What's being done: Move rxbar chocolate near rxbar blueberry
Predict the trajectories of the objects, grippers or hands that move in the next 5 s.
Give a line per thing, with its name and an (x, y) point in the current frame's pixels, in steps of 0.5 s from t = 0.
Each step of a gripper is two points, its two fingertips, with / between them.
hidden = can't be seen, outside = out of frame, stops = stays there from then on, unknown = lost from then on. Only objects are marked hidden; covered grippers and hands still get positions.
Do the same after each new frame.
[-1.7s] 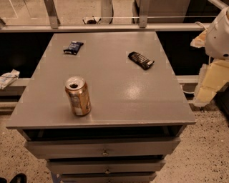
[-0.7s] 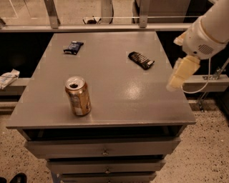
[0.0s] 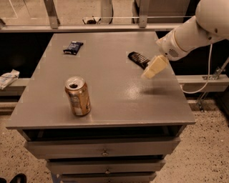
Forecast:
robot gripper: (143, 77)/(156, 42) (137, 72)/(152, 42) (133, 69)/(151, 46) (135, 67)/(148, 52) (137, 60)/(143, 53) (137, 54)/(139, 51) (135, 51)/(136, 49) (134, 53)/(138, 47) (131, 56)/(143, 42) (133, 59)/(152, 42) (133, 62)/(151, 47)

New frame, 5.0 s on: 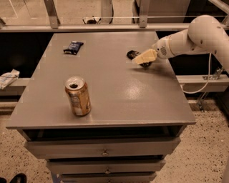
black chocolate rxbar: (140, 59) (140, 58) (140, 56) (138, 51) (130, 44) (121, 42) (110, 45) (99, 47) (88, 49) (85, 51) (85, 53)
robot gripper: (133, 62)/(151, 47) (137, 61)/(145, 52) (138, 59)/(143, 53) (138, 54)/(141, 48) (130, 44)/(133, 39) (121, 40)/(123, 36) (109, 44)/(111, 40) (97, 46)/(99, 42) (86, 47)/(88, 44) (83, 51)/(85, 47) (85, 55)/(91, 44)

